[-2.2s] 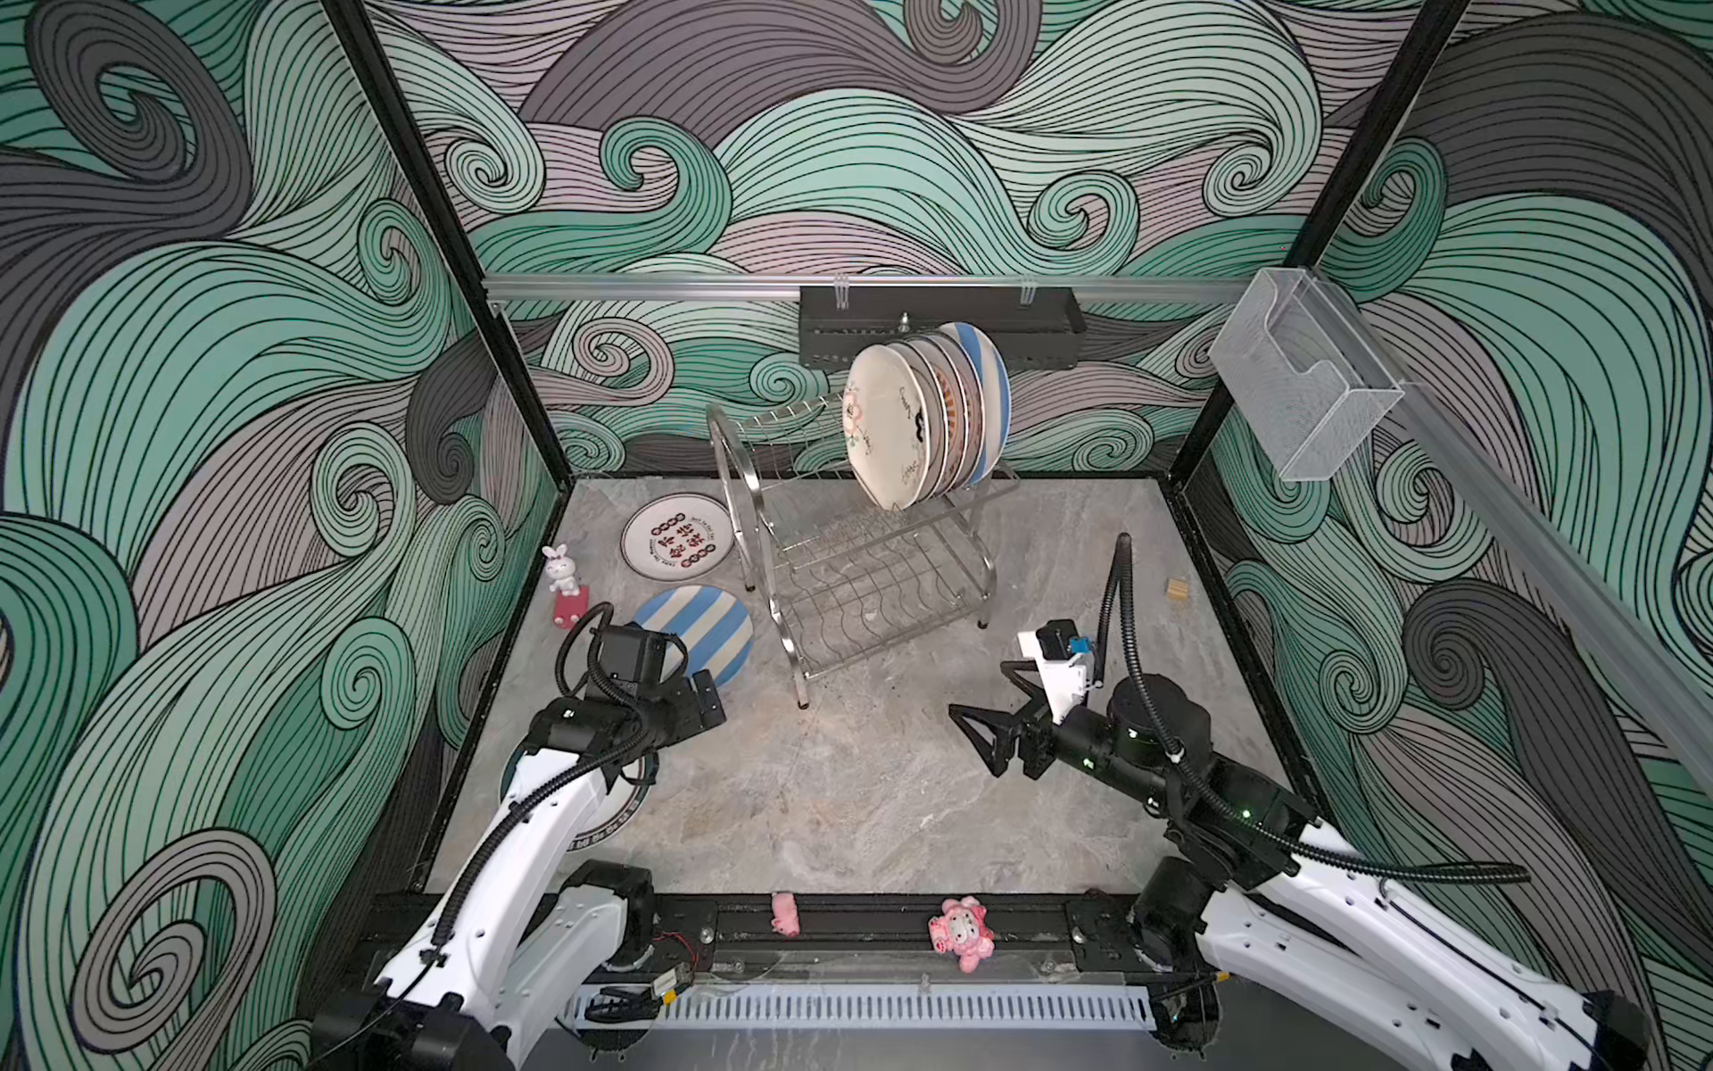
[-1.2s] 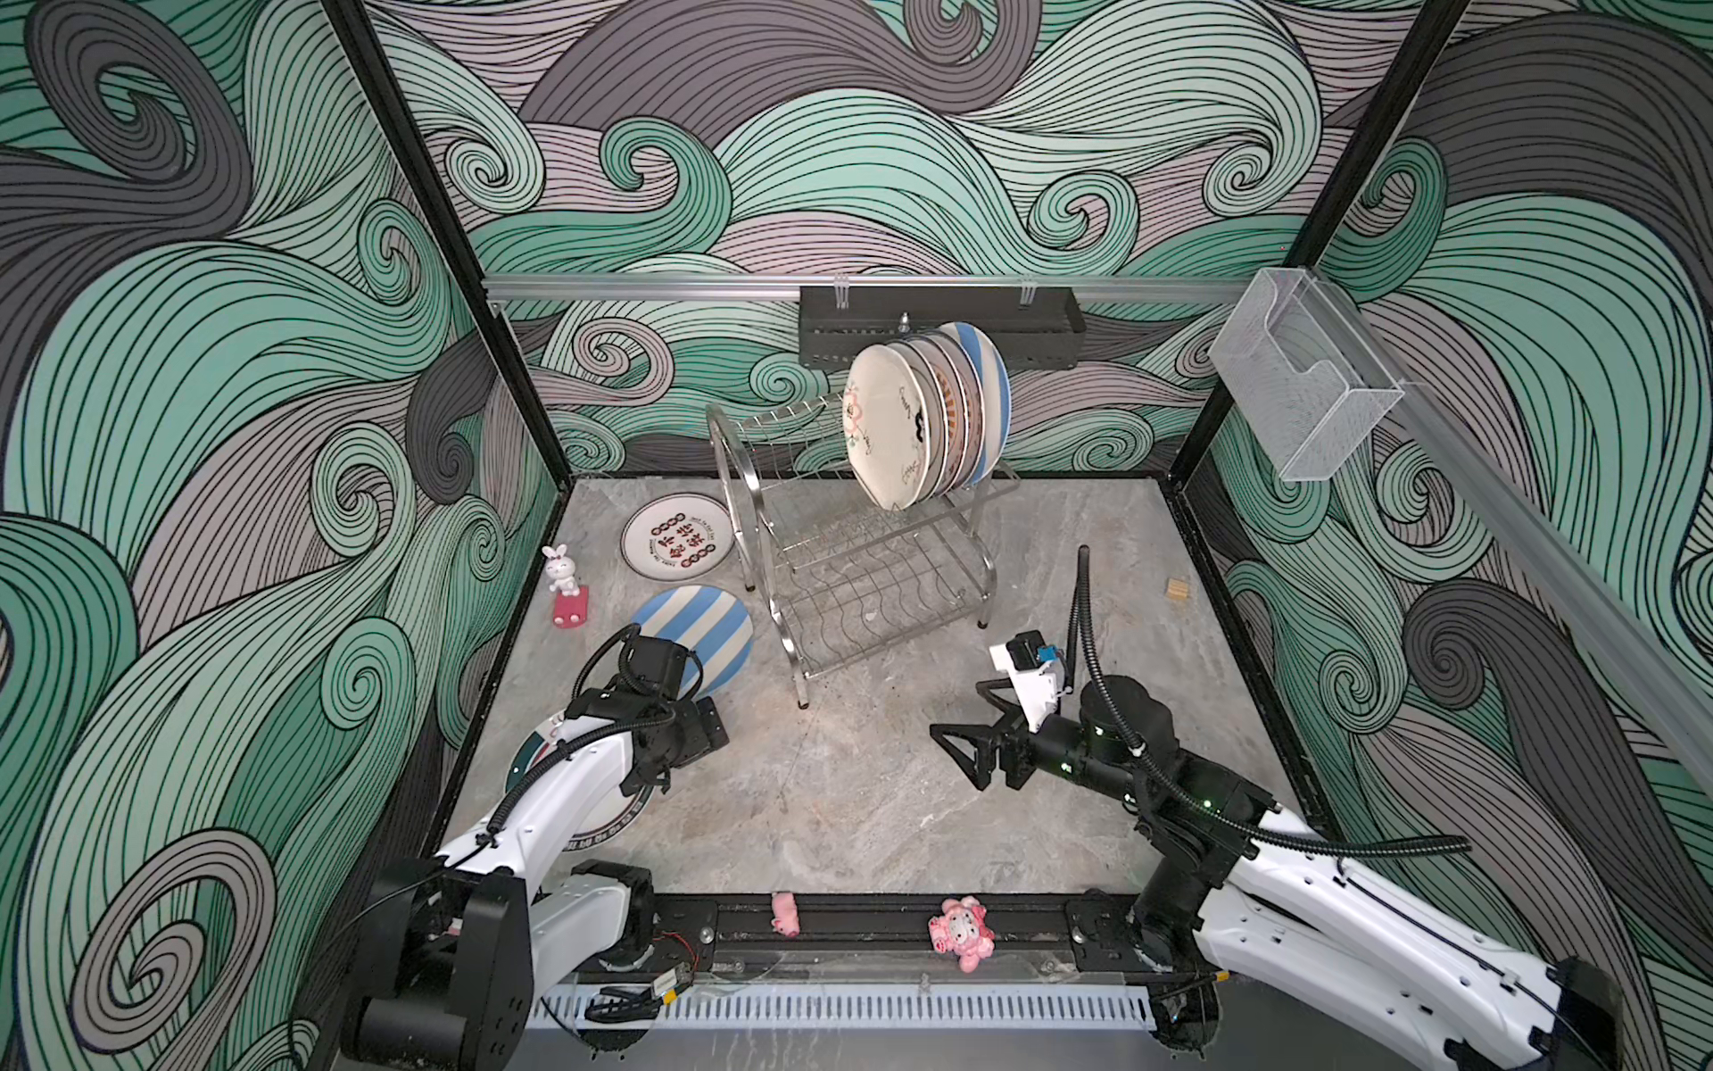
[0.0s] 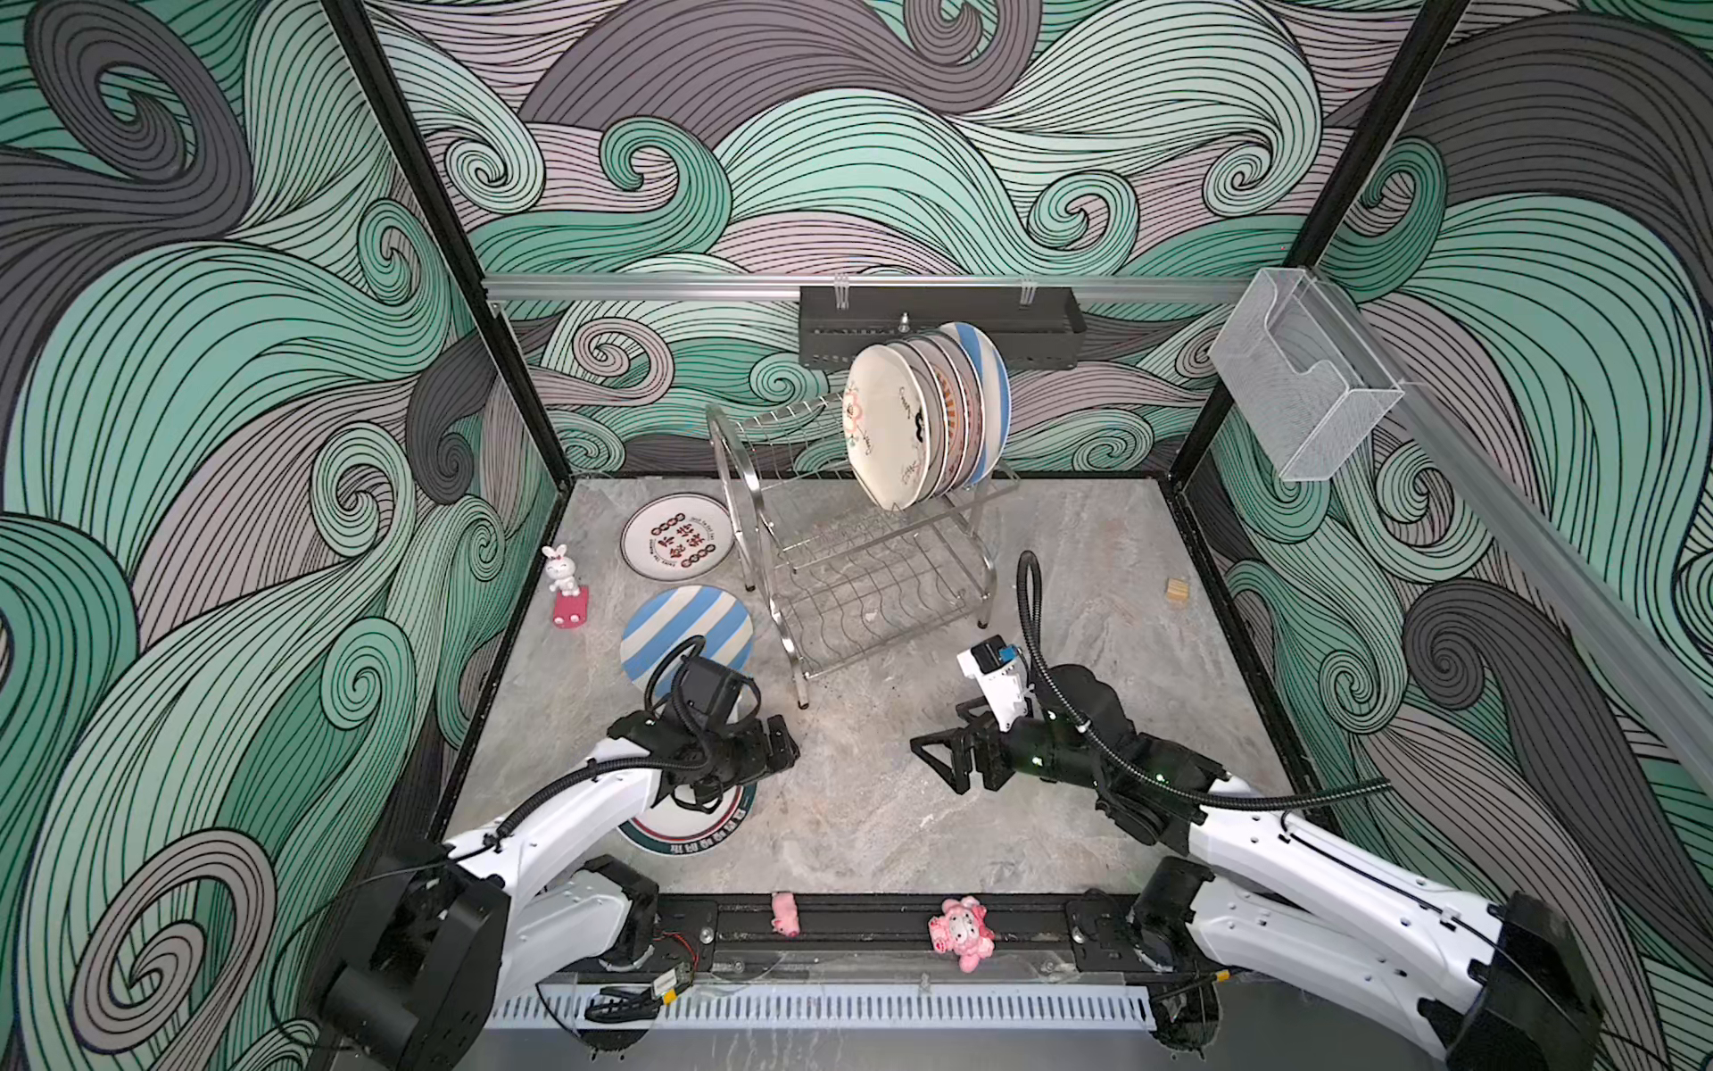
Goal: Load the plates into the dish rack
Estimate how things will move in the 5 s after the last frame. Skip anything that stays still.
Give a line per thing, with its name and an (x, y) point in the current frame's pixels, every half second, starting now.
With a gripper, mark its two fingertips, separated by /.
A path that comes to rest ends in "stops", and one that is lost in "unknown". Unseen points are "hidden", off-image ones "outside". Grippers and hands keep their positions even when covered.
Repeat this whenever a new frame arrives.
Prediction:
green-rimmed white plate: (682, 785) (704, 787) (707, 787) (753, 785) (798, 781) (799, 778) (800, 776) (800, 776) (800, 776) (849, 759) (907, 673)
robot's left gripper: (739, 778)/(797, 752) (779, 757)/(839, 740) (764, 777)/(827, 763) (819, 776)/(881, 778) (886, 739)/(948, 748) (728, 738)/(793, 725) (694, 761)/(758, 739) (701, 767)/(764, 746) (711, 750)/(773, 731) (718, 678)/(785, 672) (695, 664)/(761, 661)
robot's right gripper: (912, 745)/(955, 712) (898, 752)/(939, 729) (894, 748)/(934, 729) (937, 710)/(978, 705) (967, 727)/(1006, 729) (894, 777)/(927, 770) (863, 776)/(896, 769) (855, 764)/(874, 762) (853, 751)/(856, 751) (904, 747)/(907, 747) (987, 663)/(990, 663)

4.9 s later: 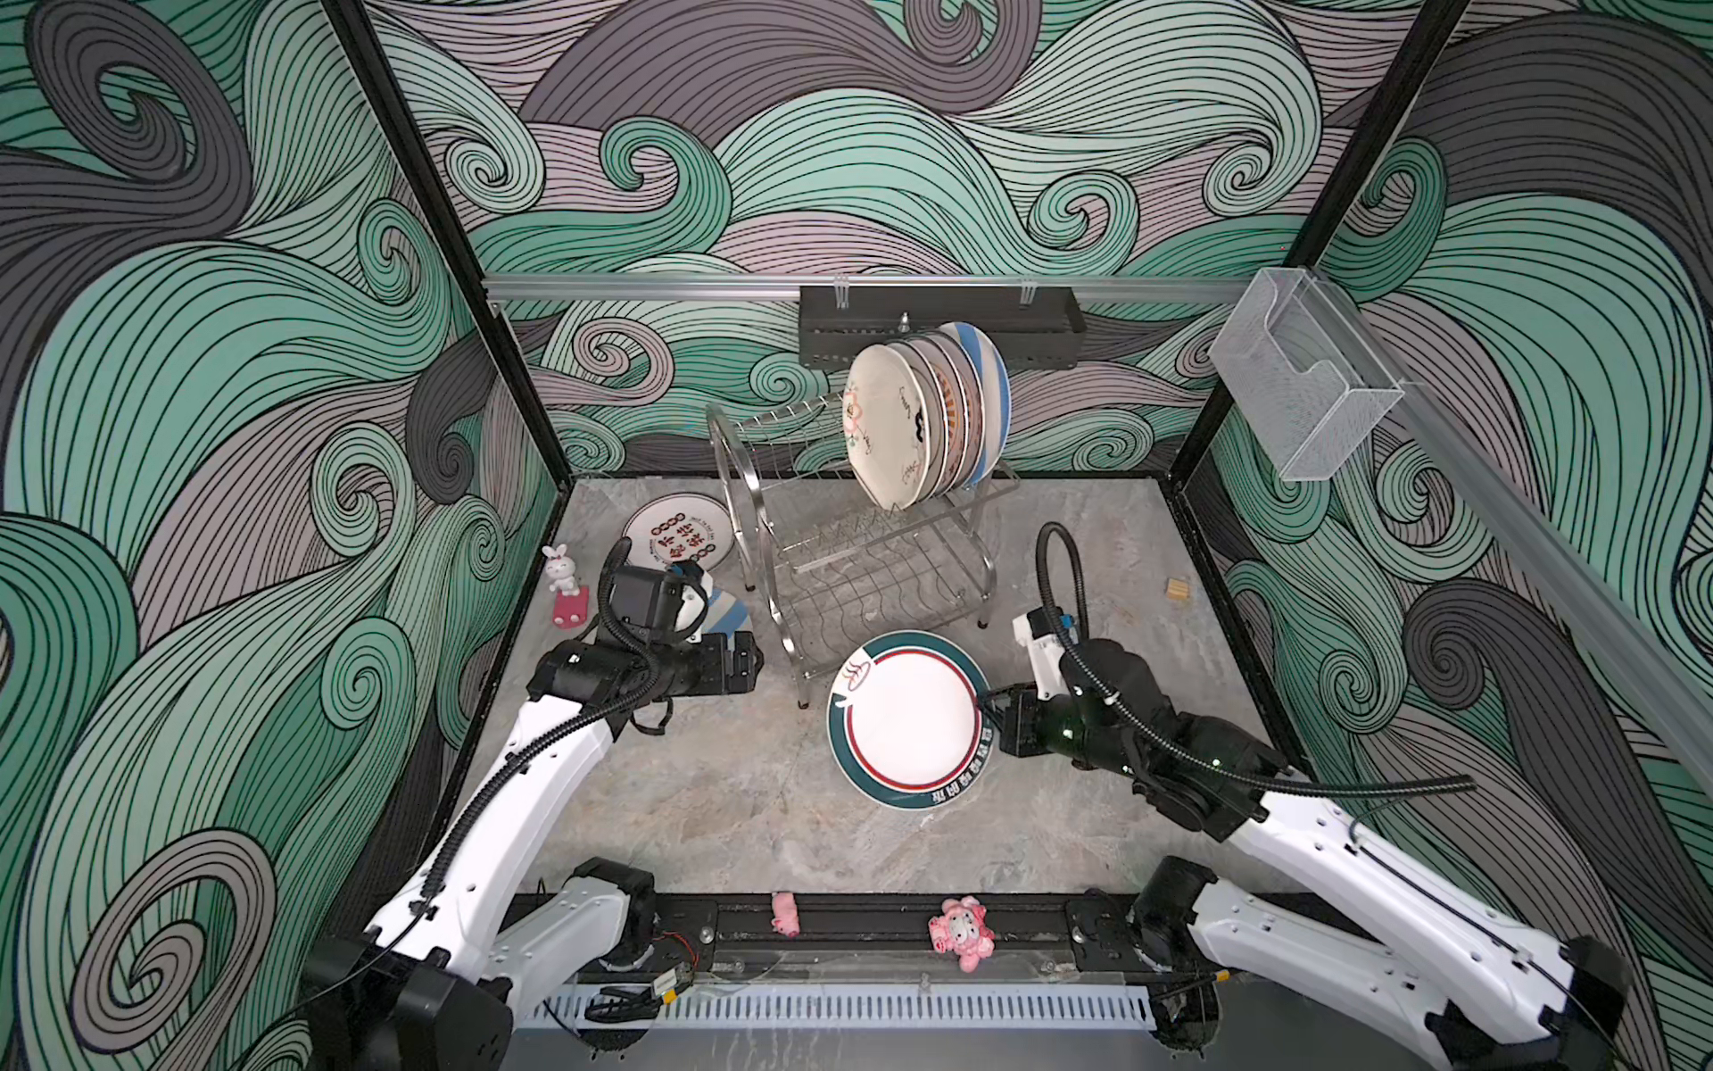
green-rimmed white plate: (910, 720) (897, 543) (875, 399) (868, 391) (857, 396) (857, 401) (856, 408) (856, 420) (869, 429) stops
robot's left gripper: (696, 663)/(762, 659) (698, 668)/(764, 666) (701, 669)/(766, 667) (701, 672)/(766, 670) (701, 671)/(766, 669) (700, 671)/(765, 669) (701, 672)/(765, 670) (700, 671)/(765, 669) (698, 671)/(762, 669) (683, 672)/(750, 668) (670, 659)/(733, 636)
robot's right gripper: (977, 702)/(980, 701) (995, 525)/(999, 524) (940, 385)/(945, 383) (913, 381)/(917, 380) (906, 385)/(910, 384) (906, 387)/(910, 386) (898, 403)/(903, 402) (891, 411)/(907, 408) (890, 403)/(925, 395) (937, 483)/(1010, 452) (973, 710)/(1032, 668)

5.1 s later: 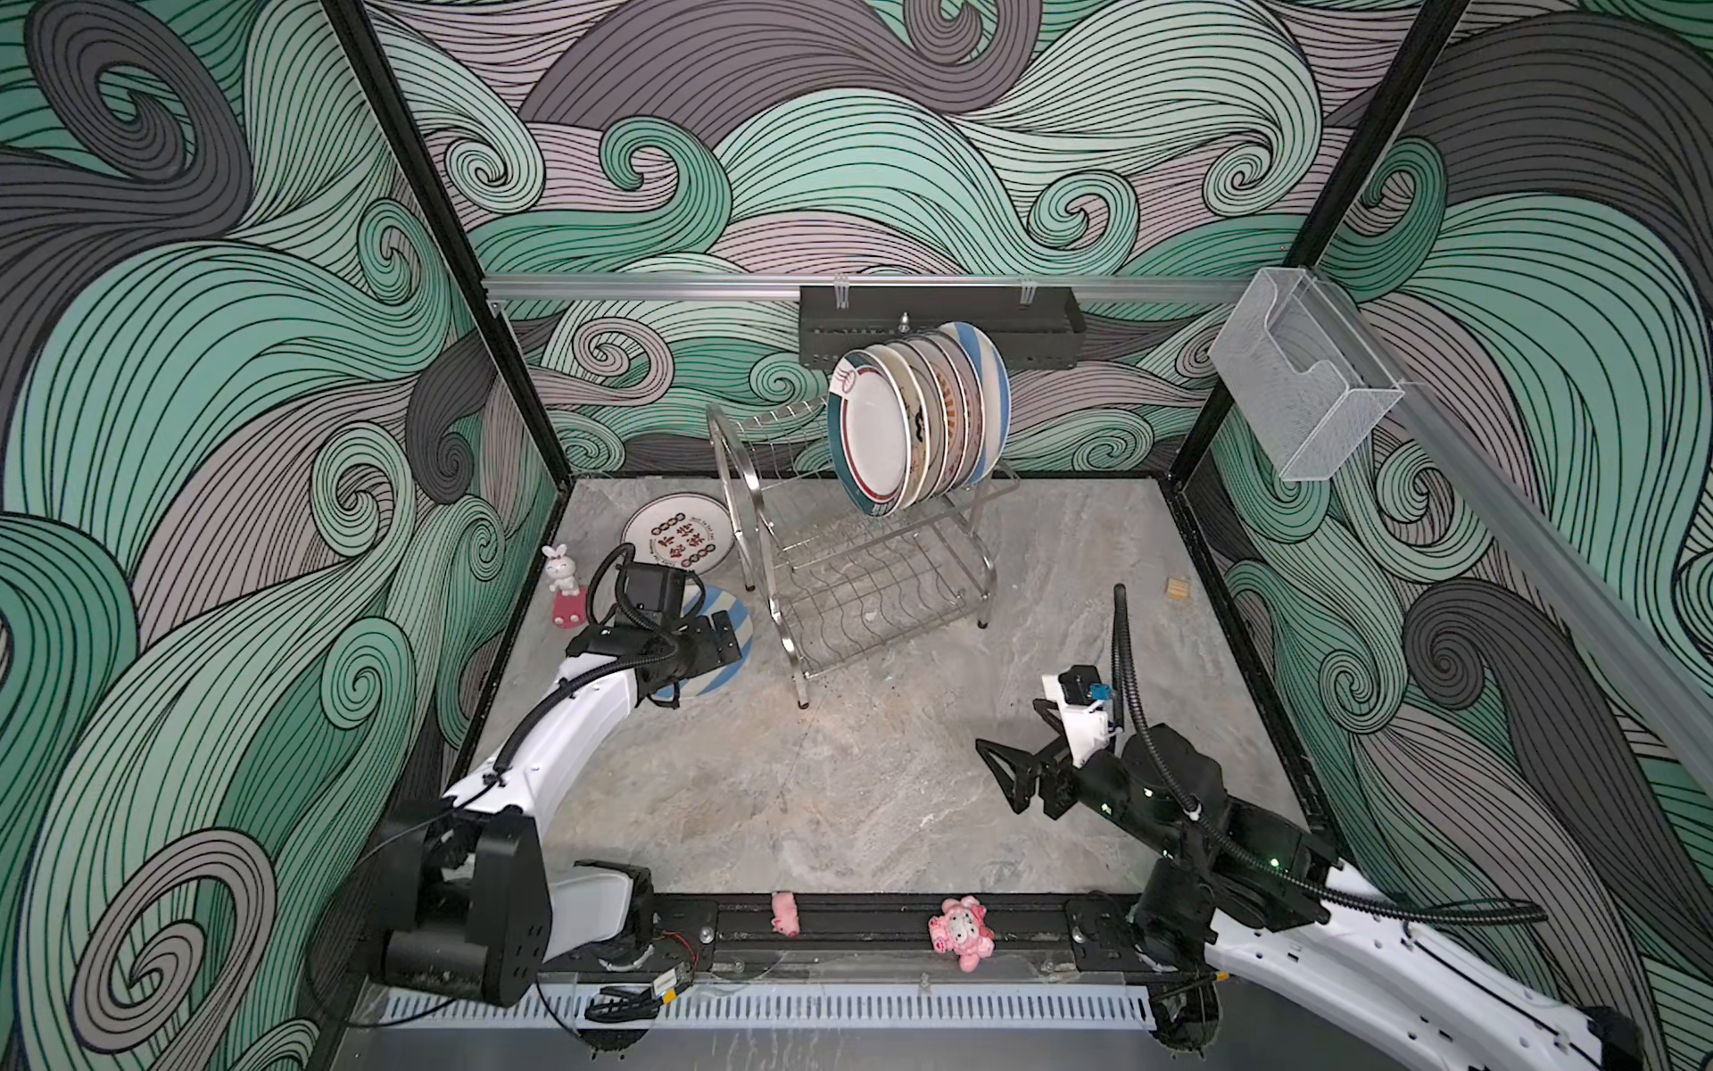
blue and white striped plate: (688, 640) (688, 640) (688, 640) (688, 640) (688, 644) (693, 669) (722, 736) (737, 775) (744, 792) stops
robot's left gripper: (669, 665)/(731, 640) (679, 658)/(738, 633) (677, 662)/(734, 638) (682, 666)/(737, 639) (716, 694)/(773, 670) (740, 719)/(797, 693) (757, 772)/(818, 748) (804, 783)/(869, 771) (782, 739)/(850, 731) (660, 766)/(722, 729) (673, 787)/(732, 748)
robot's right gripper: (977, 743)/(1032, 706) (985, 774)/(1032, 744) (981, 781)/(1030, 754) (971, 778)/(1024, 750) (970, 750)/(1027, 729) (964, 744)/(1019, 727) (952, 747)/(1006, 732) (931, 742)/(979, 732) (890, 757)/(931, 748) (836, 788)/(873, 783) (811, 774)/(842, 774)

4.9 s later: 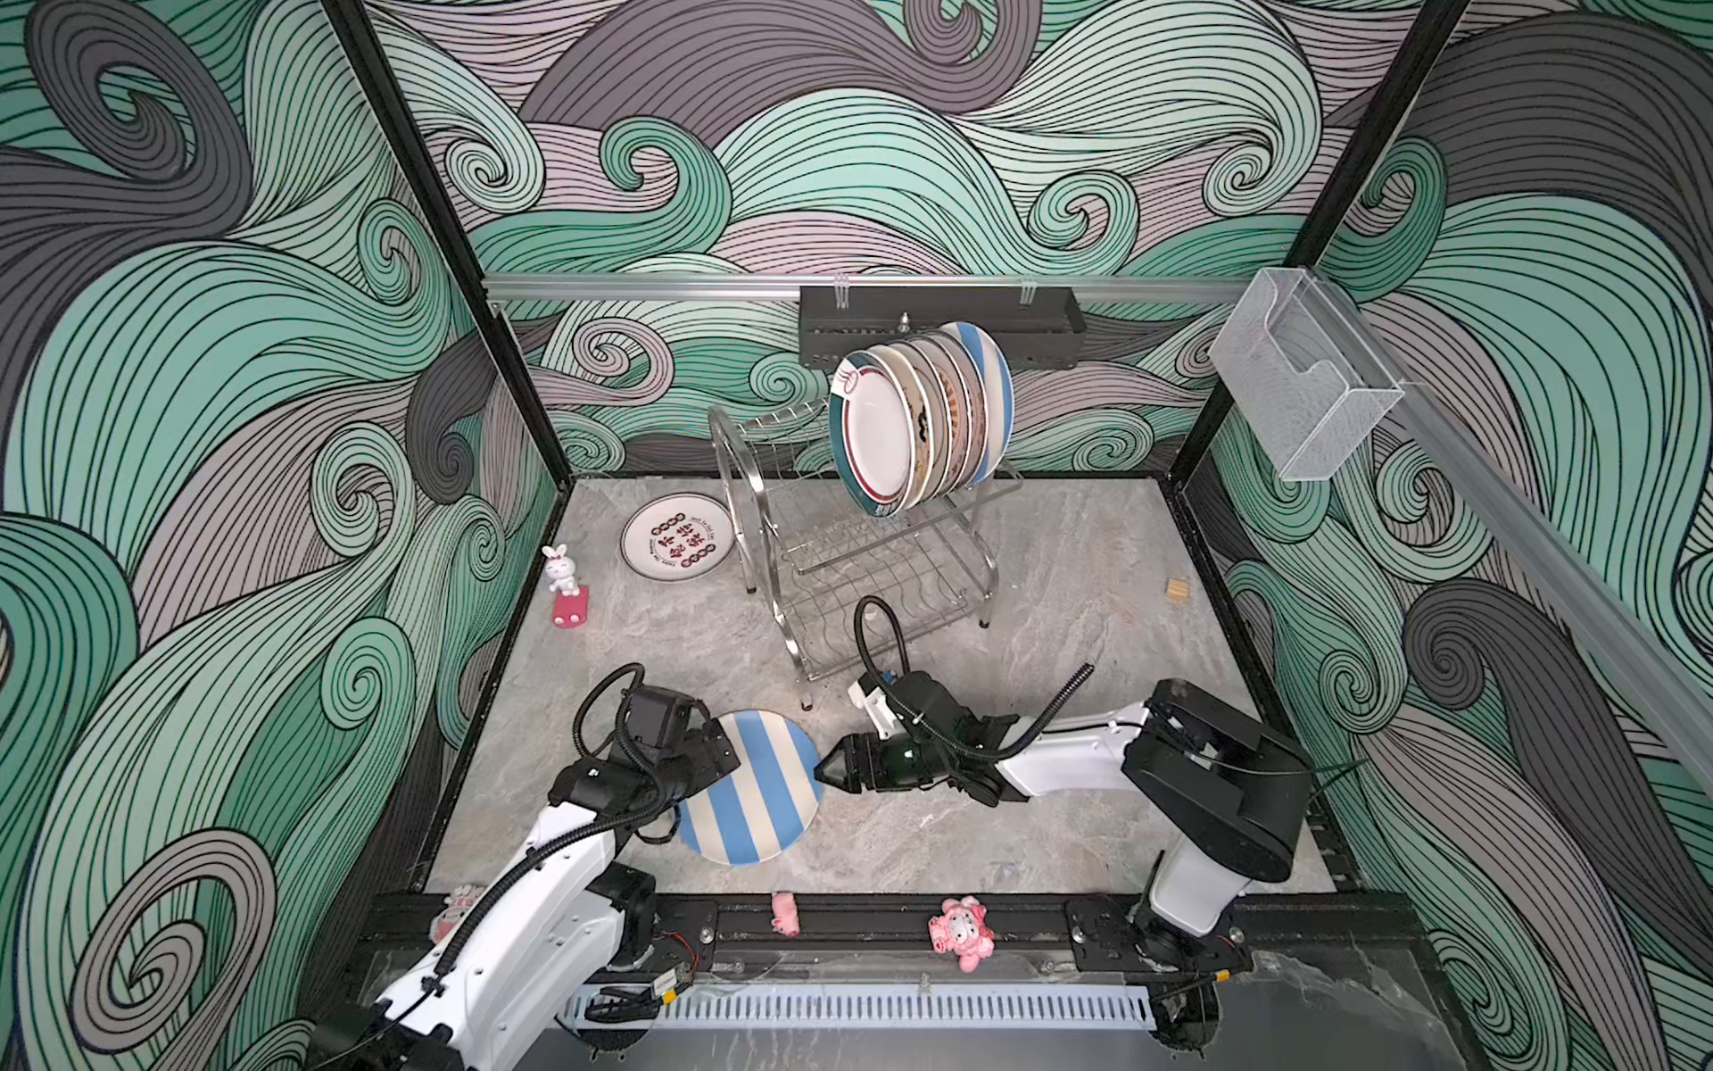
blue and white striped plate: (749, 787) (747, 785) (741, 782) (739, 780) (769, 770) (837, 735) (901, 637) (904, 514) (877, 416) (853, 404) (857, 400)
robot's left gripper: (670, 783)/(729, 745) (680, 786)/(737, 748) (680, 787)/(737, 750) (682, 787)/(738, 750) (694, 753)/(751, 719) (671, 675)/(738, 654) (657, 683)/(722, 660) stops
robot's right gripper: (816, 775)/(849, 775) (800, 771)/(827, 773) (794, 772)/(811, 775) (792, 767)/(794, 767) (818, 756)/(820, 756) (901, 741)/(902, 741) (988, 659)/(990, 659) (968, 515)/(970, 514) (925, 424)/(928, 424) (895, 410)/(898, 409) (898, 409)/(901, 409)

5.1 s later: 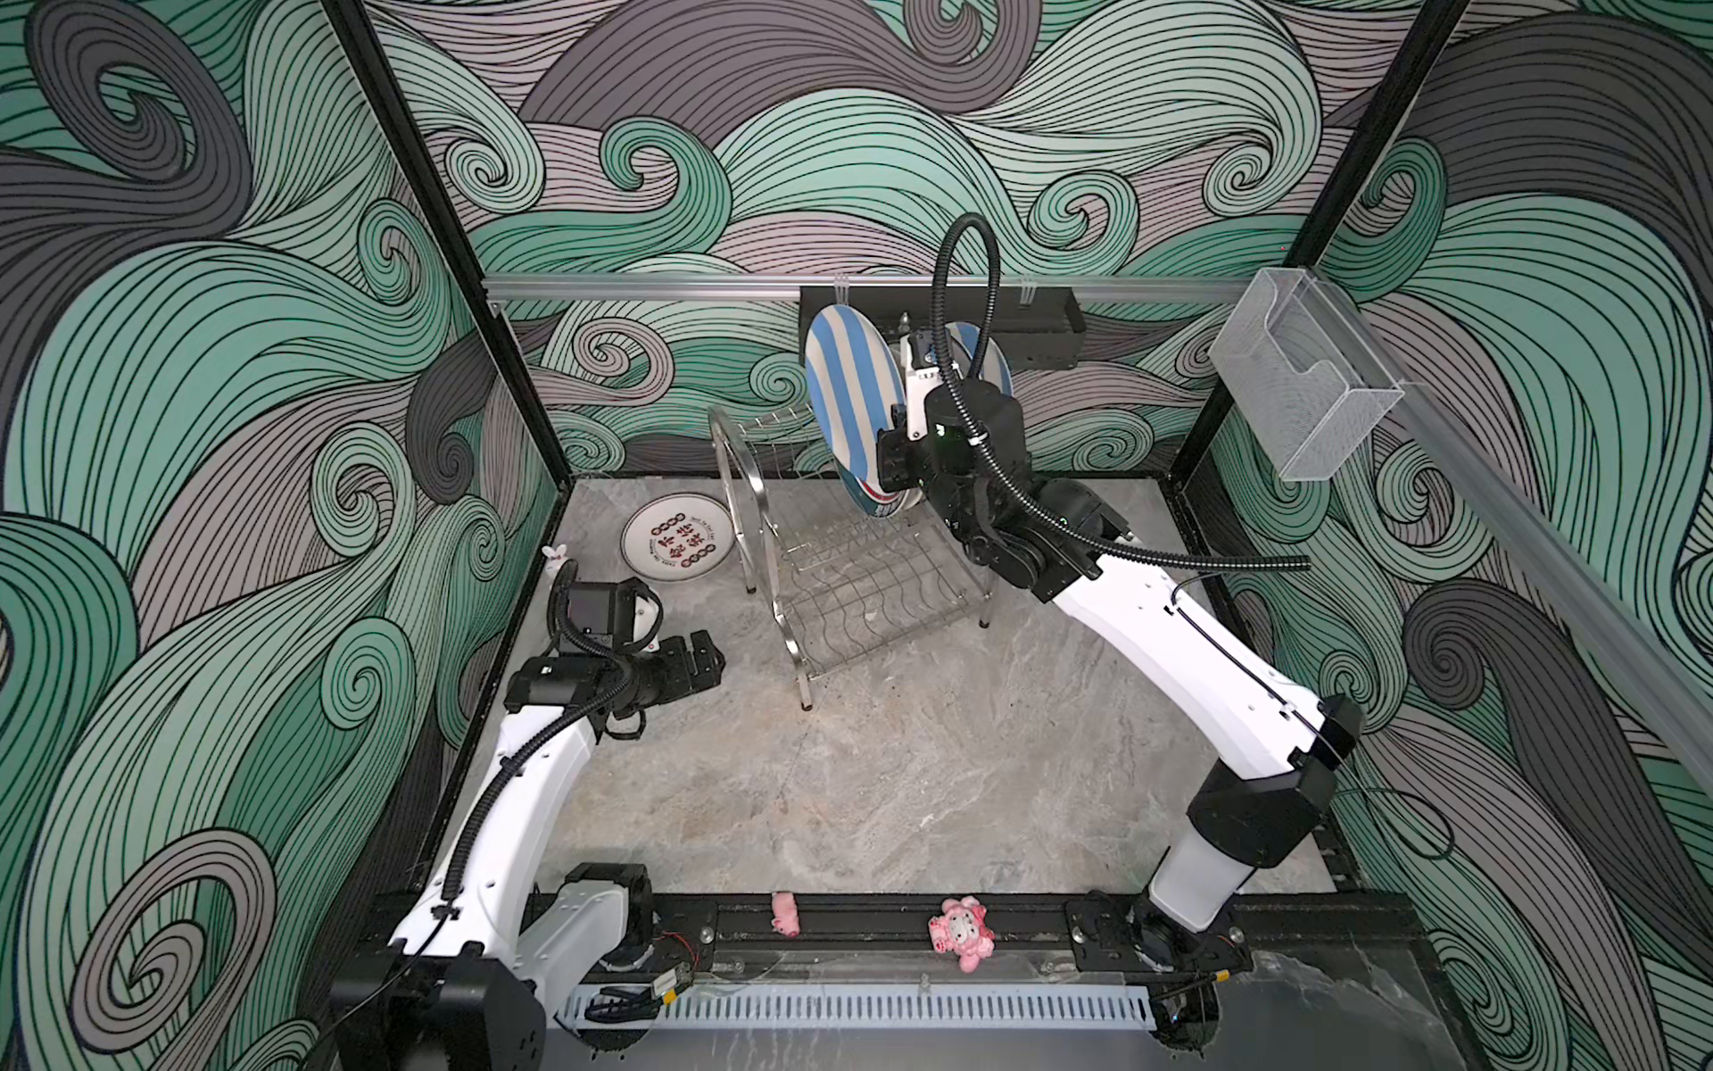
blue and white striped plate: (859, 399) (854, 412) (846, 423) (854, 433) stops
robot's left gripper: (659, 682)/(722, 660) (659, 682)/(722, 660) (659, 682)/(722, 660) (659, 683)/(722, 660) (659, 683)/(722, 660) (657, 682)/(720, 659) (648, 648)/(711, 622) (651, 590)/(709, 561) (656, 561)/(712, 537) stops
robot's right gripper: (897, 410)/(900, 409) (889, 417)/(892, 416) (883, 431)/(886, 430) (882, 433)/(889, 432) (872, 442)/(893, 437) (886, 448)/(937, 432) (955, 625)/(1013, 592) (996, 742)/(1045, 716) (993, 756)/(1039, 739) stops

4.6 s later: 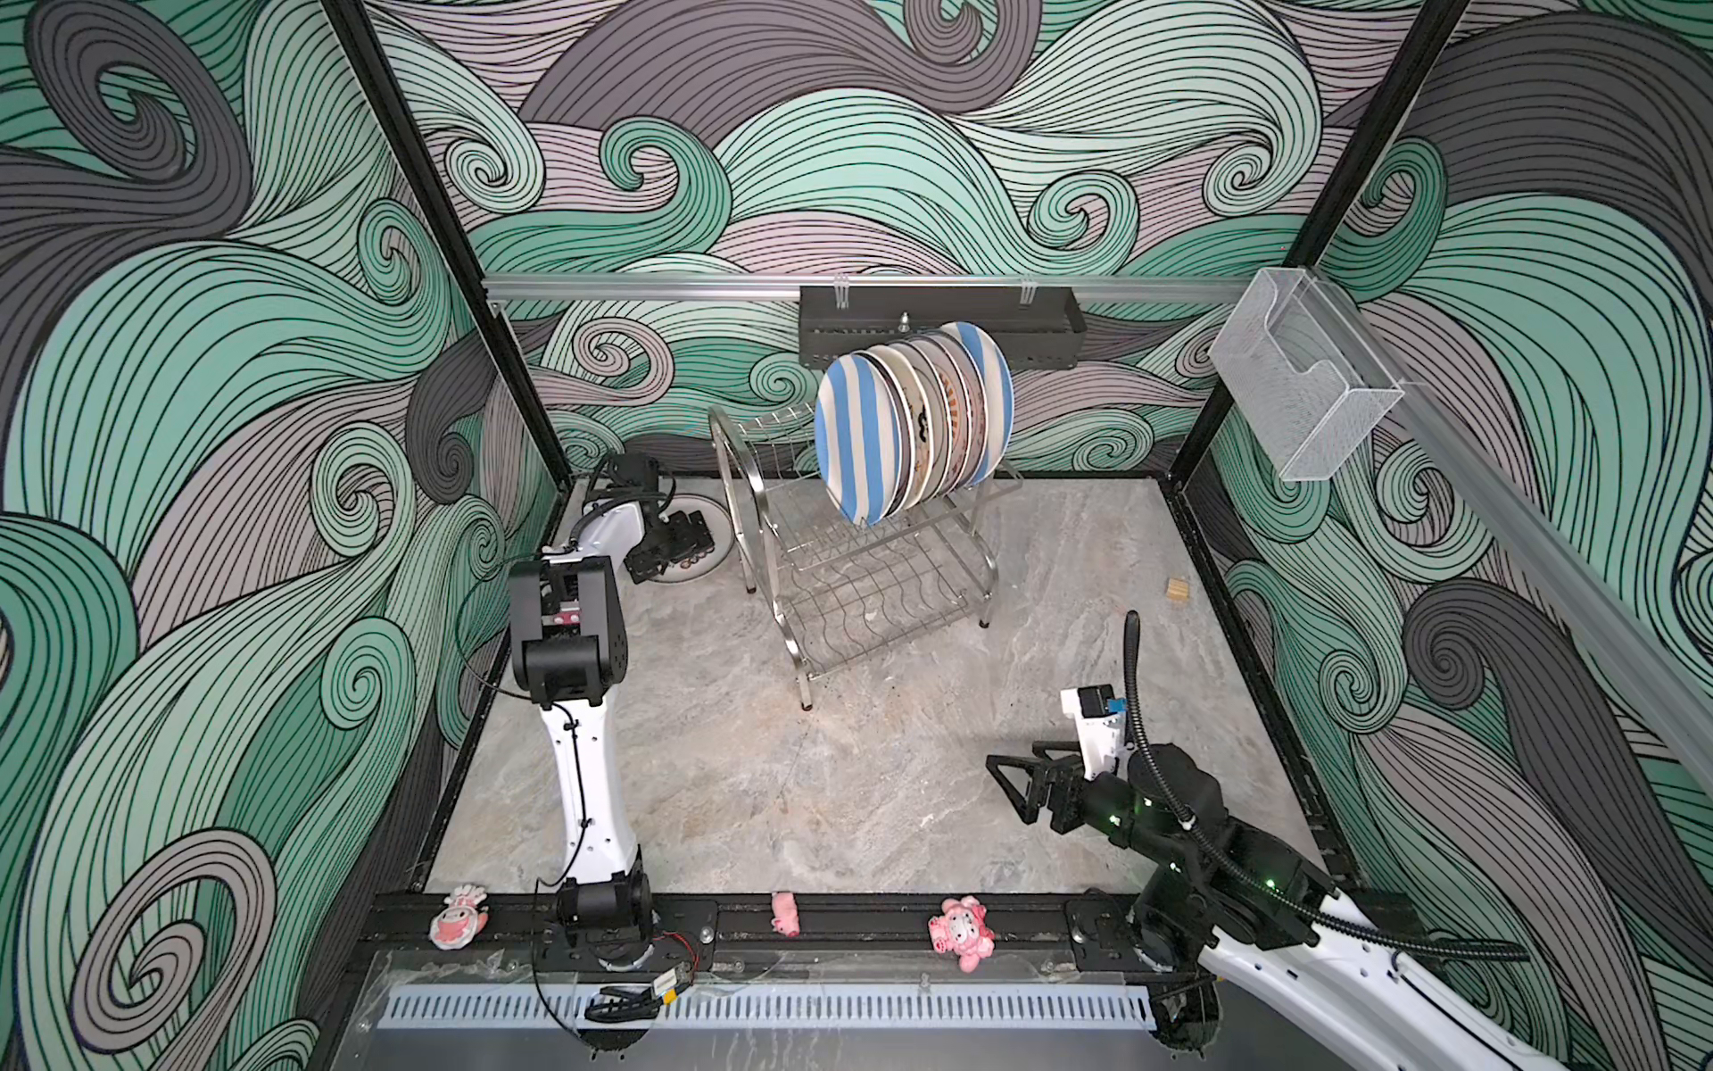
white plate with red characters: (677, 535) (677, 536) (666, 574) (654, 612) (654, 652) (681, 689) (711, 707) (710, 714) (709, 715) (711, 716) (725, 731)
robot's left gripper: (660, 569)/(709, 543) (663, 565)/(712, 540) (661, 589)/(712, 563) (674, 637)/(726, 608) (715, 668)/(768, 640) (716, 735)/(770, 702) (714, 771)/(769, 733) (681, 678)/(743, 648) (672, 627)/(728, 600) (678, 654)/(734, 628) (678, 685)/(734, 657)
robot's right gripper: (987, 762)/(1031, 749) (988, 761)/(1030, 749) (986, 761)/(1029, 748) (985, 762)/(1028, 748) (987, 762)/(1030, 747) (982, 765)/(1027, 750) (973, 765)/(1021, 748) (961, 769)/(1007, 751) (956, 768)/(1002, 750) (948, 767)/(993, 749) (925, 757)/(963, 749)

